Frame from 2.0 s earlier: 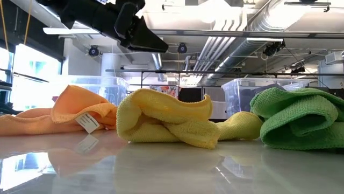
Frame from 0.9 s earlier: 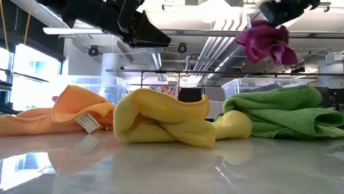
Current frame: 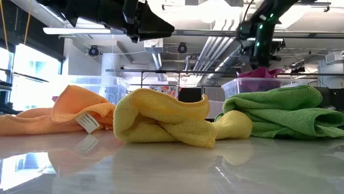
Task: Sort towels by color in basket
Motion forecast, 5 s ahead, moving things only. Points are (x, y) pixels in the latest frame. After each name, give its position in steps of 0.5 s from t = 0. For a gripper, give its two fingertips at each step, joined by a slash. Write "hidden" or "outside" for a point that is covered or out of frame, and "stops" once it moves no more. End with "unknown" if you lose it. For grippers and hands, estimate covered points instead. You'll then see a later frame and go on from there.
magenta towel: (261, 80) (261, 88) (263, 88) (263, 88) (264, 89) stops
orange towel: (63, 113) (63, 113) (63, 113) (63, 113) (63, 113) (63, 113) (59, 121) (100, 77) (110, 57) (93, 71) (100, 72)
robot's left gripper: (171, 34)/(173, 30) (171, 34)/(173, 30) (171, 34)/(173, 30) (171, 31)/(174, 26) (146, 21)/(147, 17) (98, 63)/(97, 61) (96, 120)/(98, 125) (107, 80)/(108, 80) (104, 16)/(104, 16) (104, 66)/(104, 66) (111, 55)/(111, 55)
robot's right gripper: (257, 81)/(257, 81) (261, 95)/(265, 93) (257, 86)/(262, 86) (260, 100)/(264, 99) (250, 58)/(255, 59) (229, 45)/(229, 52) (227, 65)/(227, 71) (216, 78)/(218, 83) (211, 72)/(213, 78) stops

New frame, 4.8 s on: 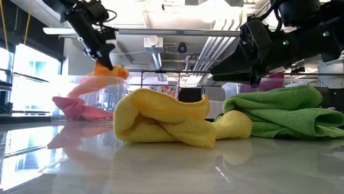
orange towel: (99, 80) (102, 60) (101, 73) (98, 92) (97, 99) (97, 103) stops
yellow towel: (176, 119) (176, 119) (176, 119) (176, 119) (176, 119) (176, 119) (176, 119) (176, 119) (174, 117) (161, 108) (157, 97)
green towel: (284, 113) (284, 113) (284, 113) (284, 113) (284, 113) (284, 113) (284, 113) (284, 113) (283, 113) (260, 116) (260, 116)
robot's left gripper: (112, 69)/(112, 69) (108, 32)/(109, 32) (108, 60)/(109, 60) (102, 71)/(107, 72) (105, 88)/(106, 89) (102, 60)/(107, 60) (134, 46)/(136, 42) (140, 32)/(141, 30) (146, 70)/(146, 73) (161, 85)/(161, 91) (174, 90)/(175, 95)
robot's right gripper: (211, 73)/(213, 78) (211, 73)/(213, 79) (211, 73)/(213, 79) (212, 75)/(214, 81) (212, 76)/(214, 81) (212, 76)/(214, 82) (218, 85)/(217, 88) (209, 97)/(199, 98) (195, 133)/(194, 133) (173, 99)/(173, 99) (171, 79)/(171, 80)

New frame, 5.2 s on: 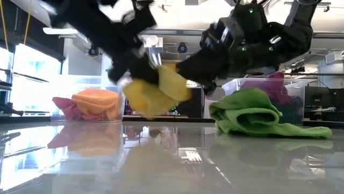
yellow towel: (156, 92) (120, 50) (103, 64) (102, 83) (103, 89) (103, 91) (104, 93) stops
robot's left gripper: (167, 82)/(167, 82) (123, 39)/(123, 39) (106, 61)/(106, 61) (106, 82)/(108, 83) (98, 67)/(103, 69) (107, 88)/(109, 89) (107, 85)/(108, 85) (127, 63)/(128, 62) (115, 81)/(115, 81) (111, 93)/(111, 93) (115, 64)/(115, 64)
robot's right gripper: (176, 69)/(175, 76) (188, 63)/(187, 71) (186, 71)/(186, 78) (187, 73)/(187, 80) (187, 74)/(187, 81) (187, 75)/(188, 81) (188, 77)/(188, 83) (188, 77)/(188, 83) (188, 78)/(189, 84) (189, 79)/(189, 85) (210, 81)/(211, 84)

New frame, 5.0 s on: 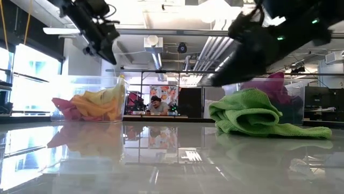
green towel: (260, 116) (261, 122) (211, 117) (193, 89) (190, 93) (186, 95) (158, 71) (111, 34) (93, 38) (90, 68) (88, 87)
robot's left gripper: (115, 64)/(115, 64) (146, 26)/(146, 26) (163, 44)/(163, 44) (191, 48)/(189, 49) (189, 73)/(189, 80) (189, 78)/(189, 81) (169, 58)/(170, 60) (103, 14)/(105, 16) (105, 36)/(107, 37) (98, 82)/(99, 83) (95, 85)/(99, 86)
robot's right gripper: (210, 81)/(211, 84) (243, 135)/(240, 133) (193, 111)/(194, 111) (182, 74)/(182, 75) (182, 68)/(182, 69) (183, 65)/(182, 67) (204, 62)/(204, 68) (206, 76)/(206, 80) stops

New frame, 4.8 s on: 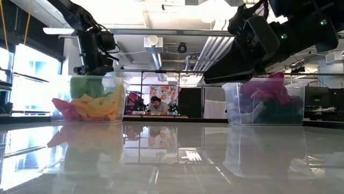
teal towel: hidden hidden hidden hidden hidden hidden hidden hidden hidden (48, 106) (96, 60)
robot's left gripper: (96, 91)/(98, 91) (85, 71)/(92, 71) (85, 75)/(87, 75) (95, 91)/(95, 91) (97, 58)/(100, 57) (122, 11)/(121, 4) (38, 52)/(37, 45) outside outside outside (94, 22)/(94, 22)
robot's right gripper: (204, 77)/(205, 81) (204, 77)/(205, 81) (204, 77)/(205, 81) (207, 81)/(207, 85) (206, 81)/(207, 86) (204, 78)/(205, 81) (197, 74)/(197, 76) (190, 74)/(190, 75) (190, 73)/(190, 76) (193, 74)/(192, 78) (196, 74)/(196, 79)

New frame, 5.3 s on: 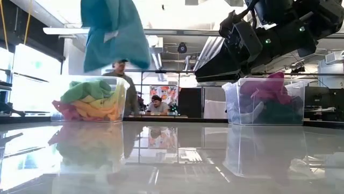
green towel: (87, 92) (87, 92) (87, 92) (86, 92) (86, 93) (86, 93) (83, 94) stops
teal towel: (114, 34) (111, 46) (107, 57) (103, 66) (98, 75) (97, 77) (95, 84) (95, 85) (93, 85) (91, 86) (89, 86)
robot's left gripper: outside (96, 3)/(96, 3) (105, 31)/(105, 31) (97, 52)/(97, 53) (84, 53)/(88, 55) (103, 49)/(106, 49) (94, 87)/(95, 87) (93, 70)/(93, 70) (119, 75)/(119, 75) (105, 96)/(105, 96) (107, 82)/(107, 82)
robot's right gripper: (196, 75)/(196, 79) (196, 76)/(197, 80) (196, 76)/(197, 80) (198, 80)/(198, 84) stops

